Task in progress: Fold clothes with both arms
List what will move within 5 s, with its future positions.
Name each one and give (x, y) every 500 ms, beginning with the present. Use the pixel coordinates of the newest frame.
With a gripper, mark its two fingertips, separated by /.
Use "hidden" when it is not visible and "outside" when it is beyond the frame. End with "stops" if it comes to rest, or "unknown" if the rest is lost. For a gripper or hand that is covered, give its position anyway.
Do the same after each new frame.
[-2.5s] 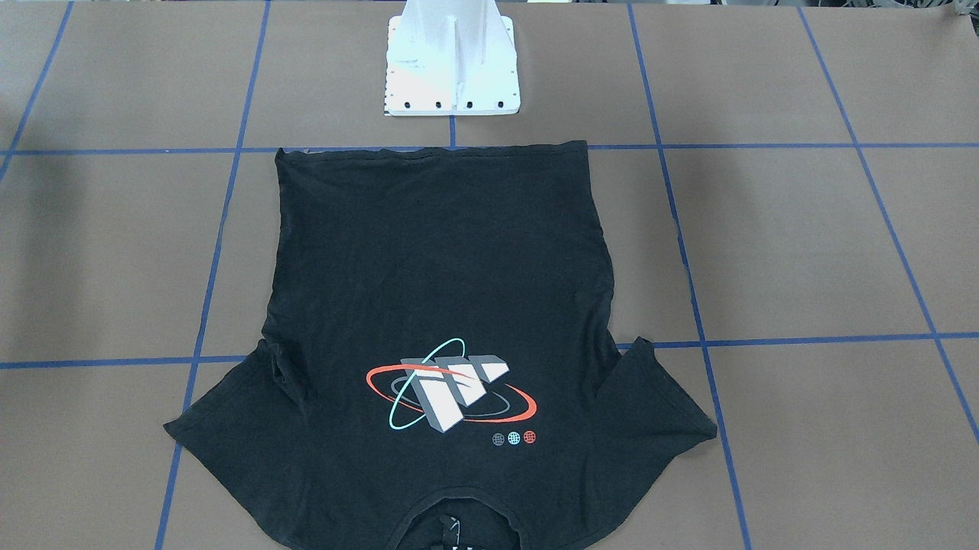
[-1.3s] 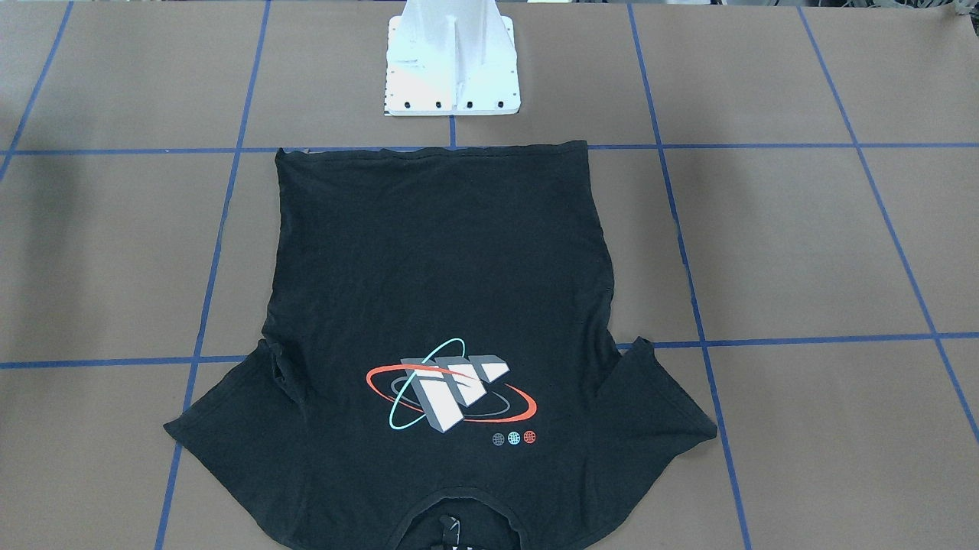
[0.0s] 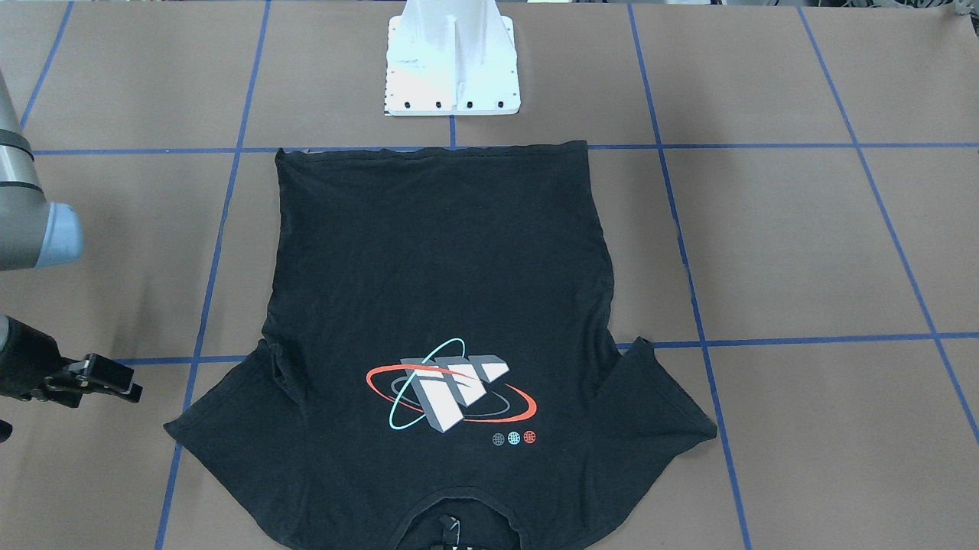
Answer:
robot's left gripper: outside outside outside outside outside outside outside outside/(976, 148) outside/(974, 150) outside/(949, 203) (905, 314)/(847, 295)
robot's right gripper: (138, 398)/(82, 403) (182, 418)/(126, 425) (194, 421)/(147, 428) (188, 424)/(153, 428) (173, 427)/(173, 427) (197, 417)/(197, 417) (281, 385)/(281, 385) (353, 382)/(352, 382) (358, 397)/(358, 397) (386, 398)/(354, 399) (375, 349)/(325, 355)

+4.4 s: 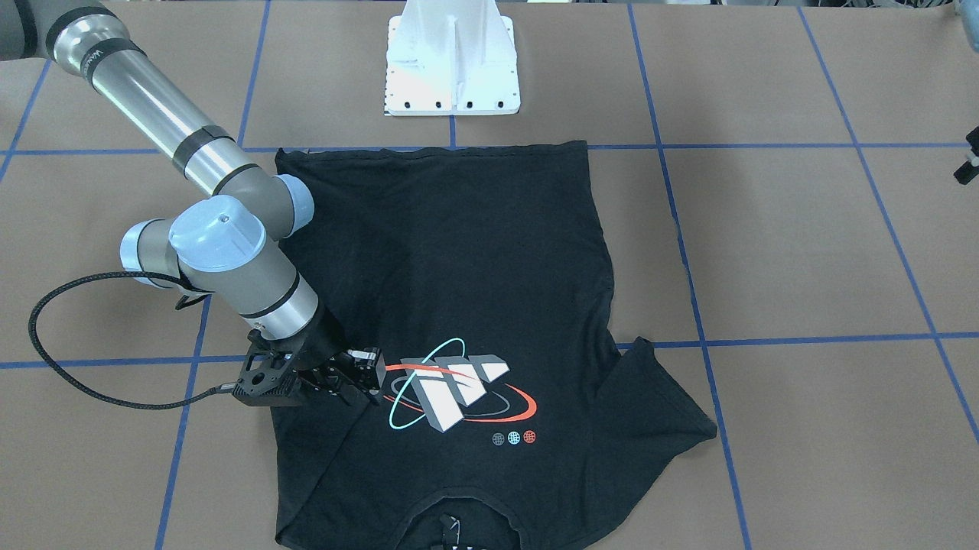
robot's left gripper: outside/(960, 182) (942, 290)/(883, 272) (826, 361)/(772, 343) (773, 403)/(721, 389) (742, 421)/(695, 409) (724, 427)/(697, 421) (721, 434)/(702, 430) (721, 437)/(702, 434) (714, 436)/(701, 433) (693, 431)/(693, 431) (625, 395)/(624, 395)
robot's right gripper: (378, 402)/(355, 403) (384, 364)/(334, 369) (349, 321)/(301, 330) (336, 315)/(289, 324) stops

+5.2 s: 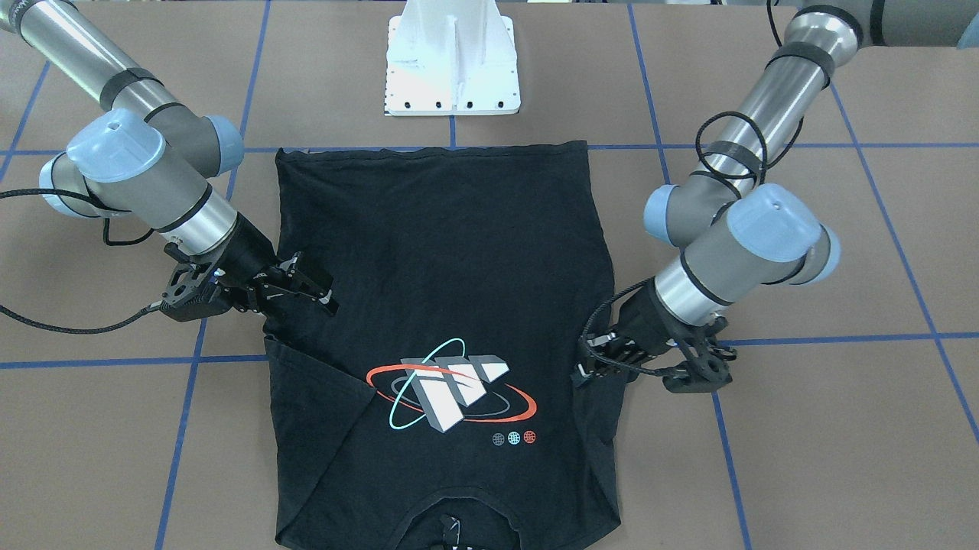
robot's left gripper: (579, 384)/(578, 384) (541, 396)/(540, 396) (537, 414)/(534, 414) (534, 407)/(512, 408) (568, 349)/(527, 345) (575, 342)/(533, 337) (574, 344)/(531, 339) (573, 343)/(530, 339) (577, 344)/(536, 340) stops
robot's right gripper: (334, 314)/(286, 323) (333, 316)/(285, 324) (331, 317)/(284, 324) (331, 313)/(286, 317) (300, 259)/(261, 252) (284, 193)/(251, 181) (297, 172)/(267, 161) (293, 163)/(266, 153) (292, 159)/(272, 152) (293, 157)/(276, 151) (285, 150)/(285, 150)

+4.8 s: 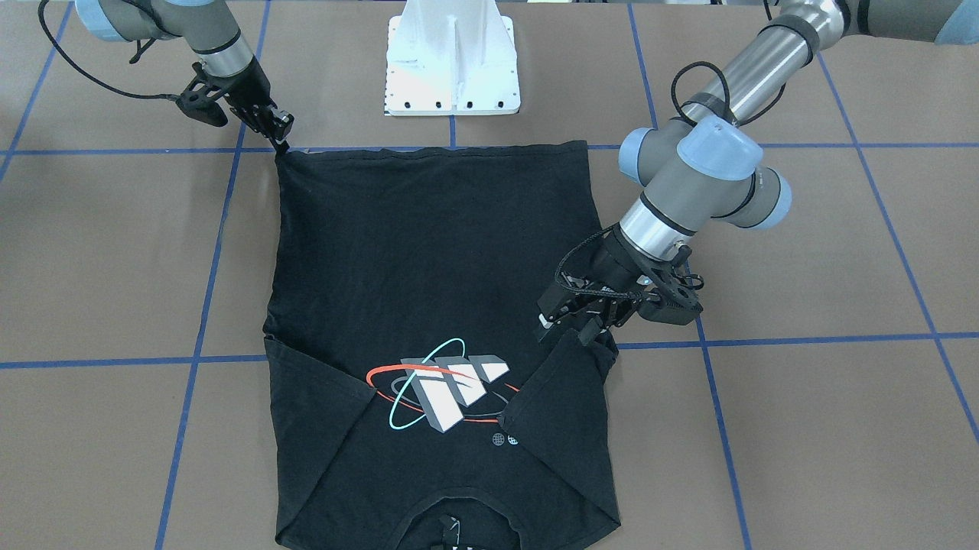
black printed T-shirt: (441, 350) (433, 343) (426, 335) (424, 333) (424, 333) (424, 333) (424, 332) (426, 325) (428, 319) (431, 303) (434, 292)
robot's left gripper: (580, 343)/(538, 340) (593, 302)/(553, 300) (602, 207)/(569, 208) (594, 155)/(564, 163) (585, 135)/(559, 144) (581, 134)/(560, 141) (579, 135)/(563, 141) (570, 131)/(570, 131) (569, 95)/(569, 95) (570, 58)/(570, 58) (568, 76)/(568, 76)
robot's right gripper: (286, 154)/(284, 153) (277, 134)/(277, 133) (279, 102)/(278, 102) (281, 97)/(281, 97) (281, 100)/(281, 100) (281, 102)/(281, 102) (280, 103)/(280, 103) (280, 104)/(280, 104) (280, 98)/(280, 98) (272, 78)/(272, 78) (258, 111)/(258, 111)

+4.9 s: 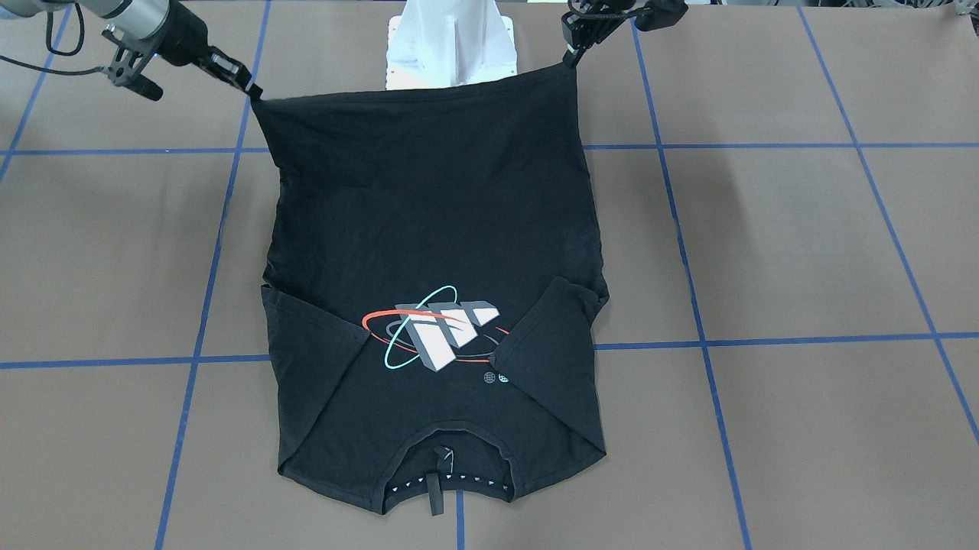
black printed T-shirt: (434, 289) (435, 316) (436, 344) (436, 358) (437, 365) stops
robot's left gripper: (567, 70)/(567, 70) (596, 154)/(596, 154) (640, 239)/(640, 239) (645, 304)/(645, 304) (640, 357)/(640, 357) (642, 377)/(642, 377) (644, 388)/(643, 388) (658, 397)/(648, 403) stops
robot's right gripper: (260, 102)/(259, 102) (249, 183)/(249, 183) (213, 253)/(213, 252) (202, 312)/(202, 312) (212, 362)/(212, 362) (227, 384)/(227, 383) (235, 405)/(235, 404) (250, 420)/(245, 416) (294, 357)/(265, 334) (298, 294)/(271, 275) (296, 285)/(272, 267)

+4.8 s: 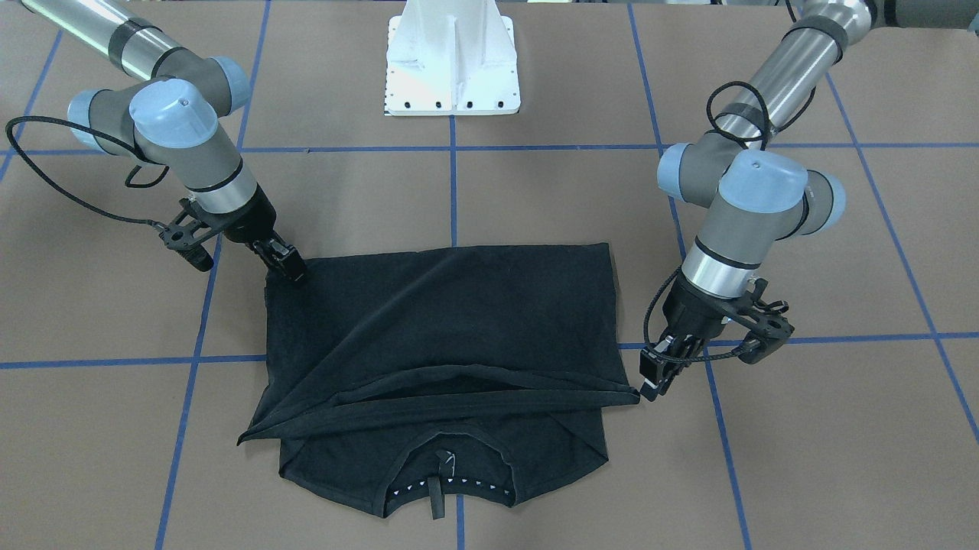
black printed T-shirt: (439, 373) (439, 373) (439, 373) (439, 373) (428, 346) (408, 295) (388, 244) (385, 237) stops
robot's left gripper: (657, 393)/(647, 398) (656, 393)/(646, 399) (656, 393)/(646, 399) (657, 393)/(647, 399) (656, 393)/(646, 398) (647, 384)/(636, 389) (632, 361)/(623, 364) (624, 321)/(615, 324) (603, 254)/(594, 257) (588, 225)/(574, 231) (581, 230)/(565, 238)
robot's right gripper: (300, 286)/(275, 268) (293, 285)/(268, 267) (289, 281)/(270, 266) (282, 272)/(282, 272) (271, 239)/(270, 239) (283, 158)/(283, 158) (317, 79)/(317, 79) (331, 67)/(317, 60) (330, 136)/(294, 113) (309, 226)/(273, 203) (299, 247)/(262, 225)

